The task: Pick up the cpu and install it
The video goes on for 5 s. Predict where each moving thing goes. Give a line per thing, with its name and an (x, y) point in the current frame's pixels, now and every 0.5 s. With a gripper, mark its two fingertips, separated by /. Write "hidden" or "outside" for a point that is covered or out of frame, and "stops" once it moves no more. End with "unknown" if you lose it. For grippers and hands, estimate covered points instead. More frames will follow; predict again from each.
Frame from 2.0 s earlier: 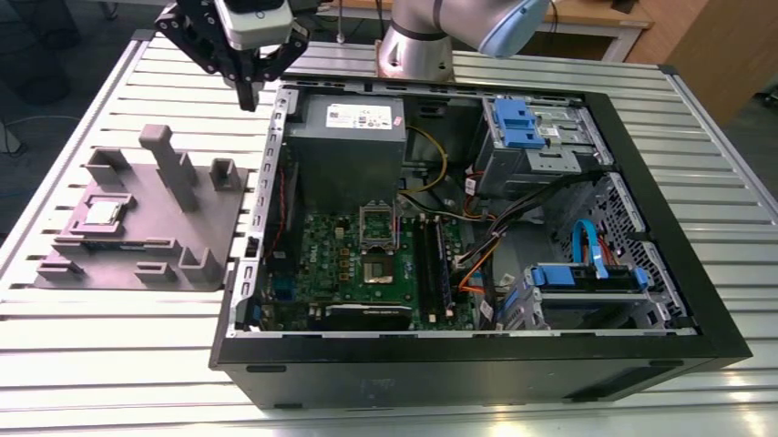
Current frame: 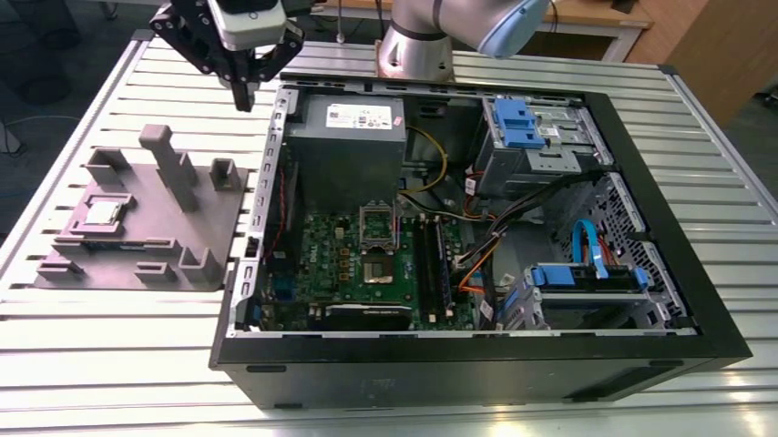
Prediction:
gripper: (250, 112)/(250, 112) (248, 112)/(248, 112) (246, 112)/(246, 112) (245, 113)/(244, 113) (242, 113)/(242, 113) (239, 113)/(239, 113) (232, 113)/(231, 113) stops

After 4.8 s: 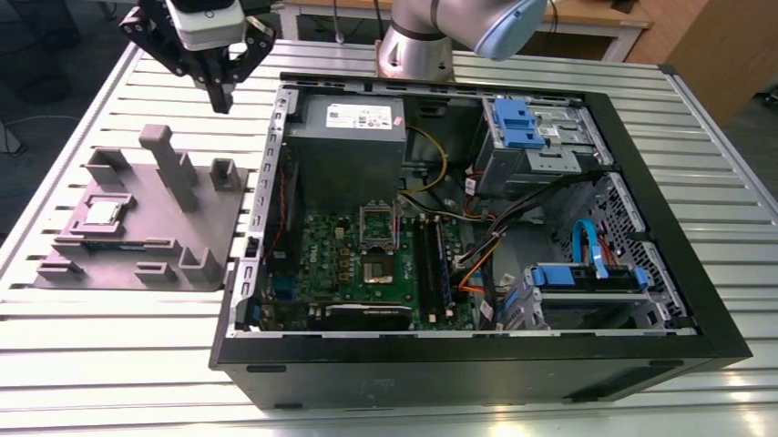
gripper: (228, 114)/(228, 114) (225, 114)/(225, 114) (221, 114)/(221, 114) (217, 114)/(217, 114) (214, 115)/(214, 115) (211, 116)/(211, 116) (209, 116)/(209, 116) (207, 117)/(207, 117) (206, 117)/(206, 117) (203, 117)/(202, 117) (199, 118)/(199, 118)

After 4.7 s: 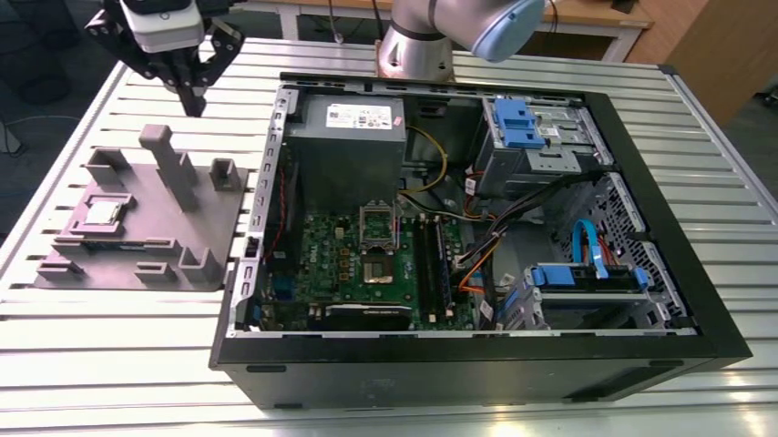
gripper: (201, 118)/(201, 118) (199, 118)/(198, 118) (197, 118)/(197, 118) (195, 118)/(195, 118) (193, 119)/(193, 119) (191, 119)/(191, 119) (189, 119)/(189, 119) (187, 119)/(187, 119) (184, 119)/(183, 119) (178, 119)/(178, 119) (173, 120)/(172, 120)

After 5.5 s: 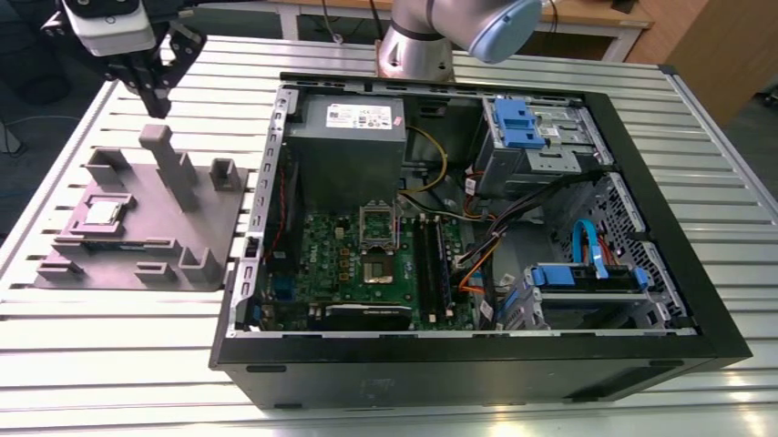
gripper: (167, 120)/(167, 120) (161, 121)/(160, 121) (155, 121)/(155, 121) (149, 122)/(149, 122) (148, 122)/(148, 122) (142, 121)/(142, 121) (142, 121)/(141, 121) (141, 121)/(140, 121) (139, 121)/(139, 121) (136, 121)/(135, 121) (131, 121)/(131, 121)

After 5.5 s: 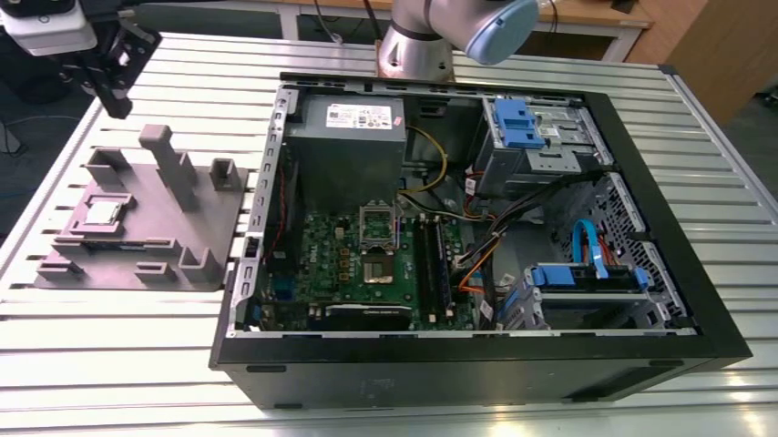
gripper: (128, 121)/(127, 121) (125, 121)/(125, 121) (123, 121)/(123, 121) (121, 121)/(121, 121) (120, 121)/(119, 121) (118, 121)/(118, 121) (116, 121)/(116, 121) (114, 121)/(114, 121) stops

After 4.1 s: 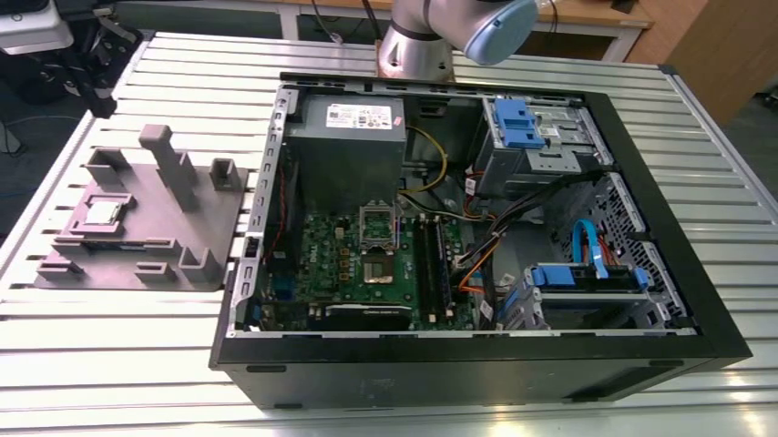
gripper: (112, 121)/(112, 121) (110, 121)/(110, 121) (108, 121)/(108, 121) (106, 121)/(106, 121) (105, 121)/(104, 121) (103, 121)/(103, 121) (101, 121)/(101, 121) (99, 121)/(98, 121) (96, 121)/(96, 121) stops

